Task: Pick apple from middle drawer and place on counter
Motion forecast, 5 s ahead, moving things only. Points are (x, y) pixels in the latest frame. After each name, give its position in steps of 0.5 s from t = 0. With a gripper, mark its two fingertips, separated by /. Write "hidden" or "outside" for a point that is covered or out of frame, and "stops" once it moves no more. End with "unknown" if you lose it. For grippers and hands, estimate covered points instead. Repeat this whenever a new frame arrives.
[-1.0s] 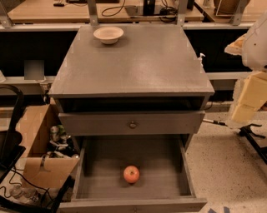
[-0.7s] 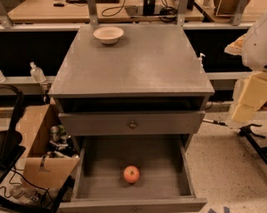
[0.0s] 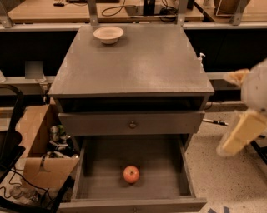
robot gripper with yellow fingers: (224, 77)/(222, 153) (218, 105)/(208, 174) (220, 109)/(203, 173) (209, 112)/(193, 171) (189, 123)/(173, 176) (174, 136)/(159, 182) (168, 140)/(154, 183) (159, 145)/(147, 187) (151, 150)/(141, 189) (143, 153)/(135, 191) (136, 157)/(130, 188)

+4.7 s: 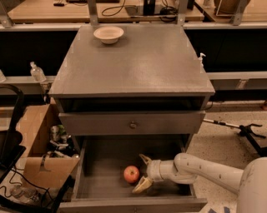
red apple: (131, 174) (131, 172) (130, 171) (132, 159) (138, 142) (148, 123) (158, 105) (162, 91) (158, 78) (154, 72) (150, 70)
robot gripper with yellow fingers: (140, 155)/(133, 192) (133, 158)/(129, 186) (127, 161)/(125, 180) (130, 150)/(128, 169) (135, 134)/(134, 153) (145, 113)/(144, 135) (155, 95)/(153, 117) (160, 81)/(155, 102) (155, 70)/(149, 88) (152, 64)/(144, 80) (148, 63)/(140, 78)

